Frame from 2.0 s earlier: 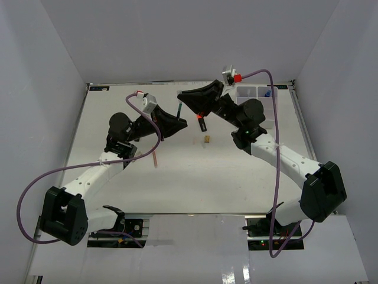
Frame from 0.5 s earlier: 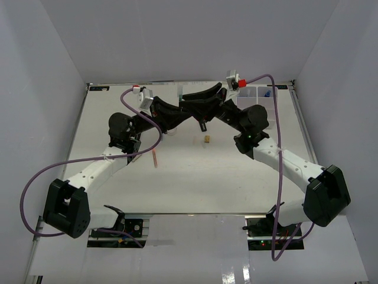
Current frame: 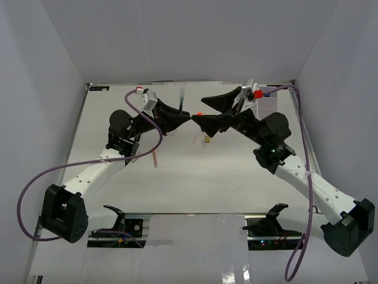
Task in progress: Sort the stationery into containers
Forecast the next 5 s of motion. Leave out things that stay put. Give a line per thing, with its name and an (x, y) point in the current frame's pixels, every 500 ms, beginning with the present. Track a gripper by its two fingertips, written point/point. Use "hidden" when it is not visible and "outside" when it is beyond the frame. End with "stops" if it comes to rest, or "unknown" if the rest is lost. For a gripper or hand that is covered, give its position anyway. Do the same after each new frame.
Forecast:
green pen with clear cap: (181, 103) (182, 112) (181, 116) (181, 118) (181, 117) (181, 117) (181, 117) (180, 119) (180, 122) (179, 122) (179, 119)
robot's left gripper: (190, 115)/(190, 116) (187, 126)/(188, 127) (187, 130)/(187, 131) (186, 130)/(186, 131) (186, 129)/(186, 130) (186, 129)/(186, 130) (186, 130)/(186, 130) (185, 131)/(186, 132) (184, 134)/(184, 135) (184, 134)/(184, 135) (184, 130)/(185, 131)
robot's right gripper: (192, 114)/(201, 98) (195, 101)/(207, 85) (183, 105)/(194, 92) (177, 108)/(186, 97) (174, 108)/(182, 98) (174, 106)/(179, 99) (175, 104)/(176, 103) (174, 106)/(175, 105) (174, 112)/(176, 110) (173, 111)/(174, 109) (173, 107)/(175, 106)

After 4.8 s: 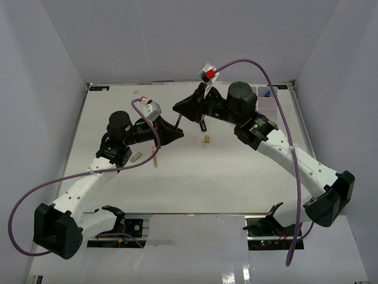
green pen with clear cap: (178, 120) (180, 117) (181, 114) (180, 113) (180, 113) (180, 113) (180, 113) (180, 114) (180, 116) (179, 123) (178, 125)
robot's left gripper: (184, 132)/(184, 133) (185, 128)/(185, 129) (186, 126)/(187, 127) (186, 124)/(186, 125) (186, 124)/(186, 125) (185, 123)/(185, 124) (184, 125)/(185, 126) (185, 125)/(185, 126) (185, 125)/(186, 126) (184, 138)/(184, 139) (182, 138)/(182, 139)
robot's right gripper: (173, 109)/(174, 107) (174, 105)/(175, 104) (175, 104)/(176, 102) (174, 103)/(175, 102) (173, 103)/(175, 102) (172, 103)/(173, 101) (173, 104)/(174, 102) (174, 105)/(175, 103) (174, 104)/(175, 103) (172, 118)/(173, 116) (171, 118)/(172, 117)

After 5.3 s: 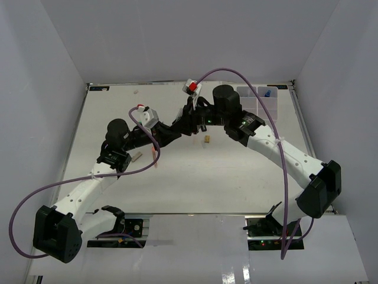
green pen with clear cap: (178, 122) (181, 121) (178, 111) (181, 110) (183, 114) stops
robot's left gripper: (181, 132)/(181, 133) (183, 132)/(184, 133) (182, 121)/(182, 122) (186, 123)/(187, 124) (187, 127)/(188, 128) stops
robot's right gripper: (170, 129)/(172, 125) (173, 130)/(180, 119) (181, 137)/(188, 124) (180, 119)/(188, 106) (180, 108)/(187, 100) (181, 106)/(184, 102) (180, 108)/(182, 105) (177, 116)/(183, 107) (185, 111)/(195, 96) (181, 110)/(189, 99) (181, 108)/(184, 102)

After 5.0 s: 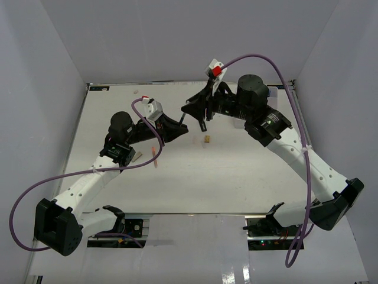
green pen with clear cap: (184, 115) (183, 118) (182, 123) (181, 118) (177, 111) stops
robot's left gripper: (188, 128)/(189, 129) (188, 130)/(188, 131) (188, 135)/(188, 136) (186, 130)/(186, 131) (182, 121)/(182, 122) stops
robot's right gripper: (181, 108)/(185, 102) (180, 109)/(182, 106) (179, 116)/(180, 111) (183, 121)/(191, 104) (183, 105)/(195, 92) (173, 99)/(185, 89) (168, 95)/(177, 87) (168, 95)/(174, 90) (169, 95)/(173, 91) (169, 95)/(170, 94) (168, 99)/(169, 97)

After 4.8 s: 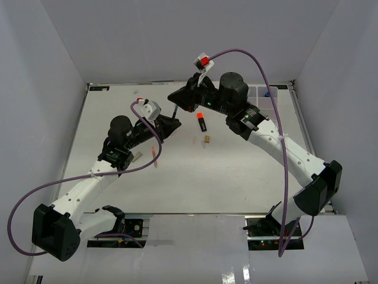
green pen with clear cap: (176, 109) (177, 114) (178, 118) (178, 118) (178, 118) (178, 119) (178, 118) (178, 114) (179, 115) (179, 117) (179, 121)
robot's left gripper: (180, 122)/(181, 123) (181, 126)/(182, 127) (182, 130)/(183, 131) (184, 131)/(184, 132) (184, 131)/(185, 132) (184, 131)/(185, 132) (183, 130)/(183, 131) (183, 125)/(184, 126) (184, 125)/(185, 126) (185, 127)/(185, 128) (184, 130)/(185, 131)
robot's right gripper: (168, 96)/(169, 95) (168, 102)/(170, 101) (170, 107)/(171, 106) (170, 107)/(171, 105) (170, 107)/(171, 105) (170, 107)/(171, 106) (170, 109)/(171, 107) (170, 105)/(171, 104) (171, 106)/(172, 105) (172, 108)/(173, 107) (173, 111)/(175, 109)

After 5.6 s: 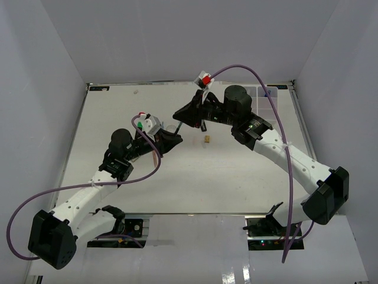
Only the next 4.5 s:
green pen with clear cap: (179, 127) (181, 127) (182, 127) (184, 126) (185, 125) (187, 134) (191, 154) (185, 166) stops
robot's left gripper: (182, 137)/(183, 138) (186, 138)/(186, 139) (187, 138)/(187, 139) (188, 137)/(188, 138) (189, 137)/(190, 138) (190, 136)/(190, 137) (187, 127)/(194, 140) (183, 121)/(193, 131) (178, 148)/(186, 155) (180, 157)/(187, 164)
robot's right gripper: (173, 117)/(174, 115) (174, 117)/(175, 116) (176, 116)/(177, 115) (176, 115)/(177, 114) (178, 114)/(179, 113) (178, 113)/(179, 112) (184, 116)/(185, 115) (199, 116)/(200, 115) (212, 136)/(213, 136) (216, 148)/(217, 147)

